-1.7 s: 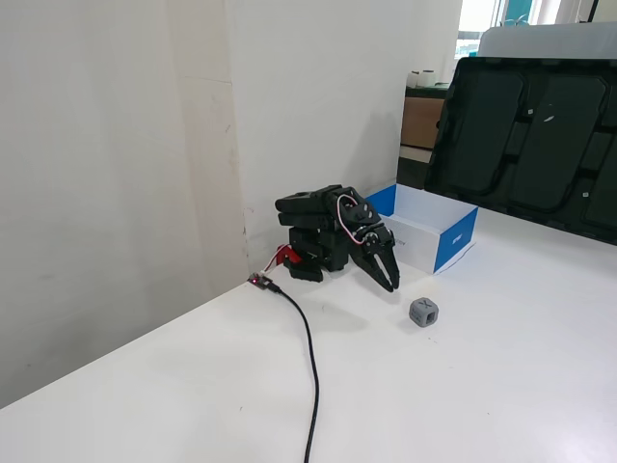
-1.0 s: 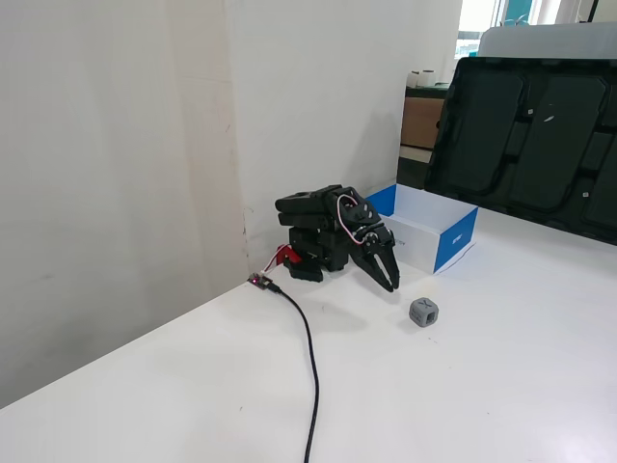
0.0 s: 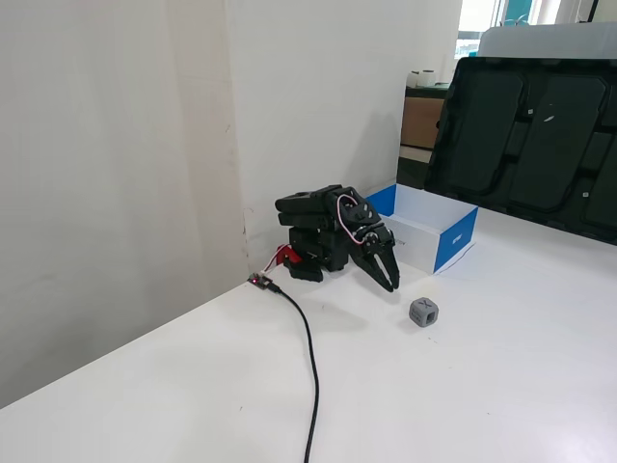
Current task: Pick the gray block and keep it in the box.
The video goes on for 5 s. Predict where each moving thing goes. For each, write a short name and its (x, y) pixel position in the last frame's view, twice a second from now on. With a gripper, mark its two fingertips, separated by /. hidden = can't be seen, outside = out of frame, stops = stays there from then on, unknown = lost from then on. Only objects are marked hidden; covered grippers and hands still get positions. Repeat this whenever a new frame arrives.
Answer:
gripper: (393, 294)/(393, 294) (393, 294)/(393, 294) (390, 295)/(390, 295) (388, 292)/(388, 292) (395, 277)/(395, 277) (403, 276)/(403, 276) (413, 281)/(415, 282) (415, 288)/(431, 296) (419, 299)/(437, 310) (417, 309)/(433, 322) (422, 314)/(433, 323)

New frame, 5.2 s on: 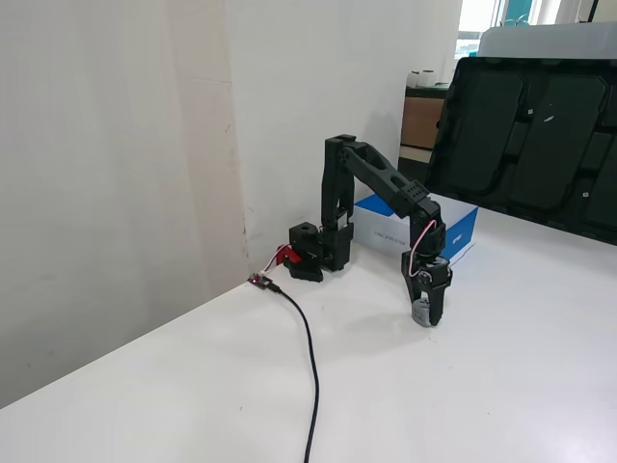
gray block: (425, 313) (447, 281) (458, 242) (455, 190) (436, 183) (427, 214) (419, 221) (410, 220) stops
gripper: (423, 314)/(433, 323) (439, 298)/(451, 304) (463, 248)/(479, 247) (455, 200)/(469, 194) (428, 194)/(438, 186) (420, 200)/(434, 190) (423, 206)/(424, 205) (439, 225)/(439, 225) (409, 273)/(409, 273) (396, 289)/(396, 289) (392, 291)/(392, 291)

